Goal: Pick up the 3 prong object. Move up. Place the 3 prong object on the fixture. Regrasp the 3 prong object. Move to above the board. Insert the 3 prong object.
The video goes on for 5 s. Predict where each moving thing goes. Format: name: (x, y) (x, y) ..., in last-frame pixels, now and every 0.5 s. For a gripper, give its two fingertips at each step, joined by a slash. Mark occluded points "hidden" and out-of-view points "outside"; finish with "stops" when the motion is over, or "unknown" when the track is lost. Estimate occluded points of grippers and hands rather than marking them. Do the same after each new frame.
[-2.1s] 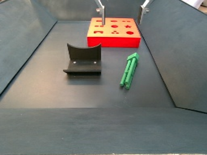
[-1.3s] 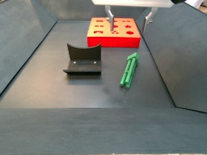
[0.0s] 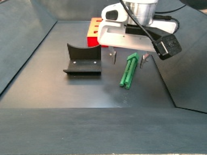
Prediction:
green three-prong object: (130, 70) (130, 70) (133, 70) (137, 71) (137, 70) (138, 68) (139, 61) (142, 49) (145, 34) (145, 20) (135, 14)
gripper: (115, 63)/(139, 67) (119, 70)/(143, 74) (124, 71)/(148, 75) (130, 71)/(141, 73) (132, 70)/(142, 72) (132, 68)/(142, 70) (133, 61)/(143, 63) (134, 51)/(146, 53) (137, 36)/(150, 38) (139, 21)/(153, 23) (124, 16)/(139, 17)

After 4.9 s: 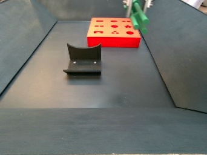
green three-prong object: (138, 14) (123, 11) (109, 9) (98, 12) (92, 13) (86, 13) (85, 21) (85, 39) (84, 48) stops
gripper: (128, 17)/(142, 18) (112, 13)/(127, 15) (100, 12)/(116, 14) (91, 16)/(104, 17) (82, 15)/(95, 16) (77, 14)/(89, 14) (78, 19)/(90, 19) (78, 39)/(89, 39) (78, 49)/(88, 49) (71, 48)/(94, 48) (67, 31)/(93, 31)

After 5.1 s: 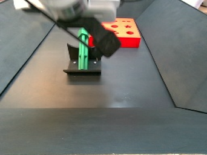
gripper: (66, 26)/(93, 27) (64, 6)/(91, 6) outside outside outside outside outside outside (69, 12)/(96, 10) (72, 31)/(96, 29) (78, 43)/(92, 42)

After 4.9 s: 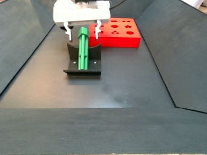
green three-prong object: (83, 48) (82, 41) (80, 20) (79, 3) (78, 0) hidden hidden hidden hidden hidden hidden
gripper: (74, 42)/(96, 41) (78, 35)/(88, 34) (75, 15)/(87, 15) outside outside outside outside outside outside outside outside

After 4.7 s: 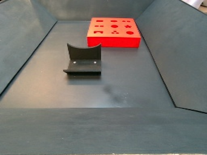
green three-prong object: hidden hidden (113, 0) (112, 1) (110, 5) (111, 8) (113, 10) (112, 11) (113, 12) stops
gripper: outside outside outside outside outside (107, 0)/(112, 1) (110, 1)/(116, 2) (110, 2)/(115, 2) (110, 3)/(116, 4) stops

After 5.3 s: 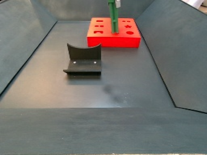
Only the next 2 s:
green three-prong object: (114, 15) (114, 18) (114, 21) (115, 23) (115, 25)
gripper: (111, 6)/(117, 7) (111, 9)/(117, 10) (111, 12)/(116, 13) (114, 18)/(119, 20) (114, 18)/(119, 20)

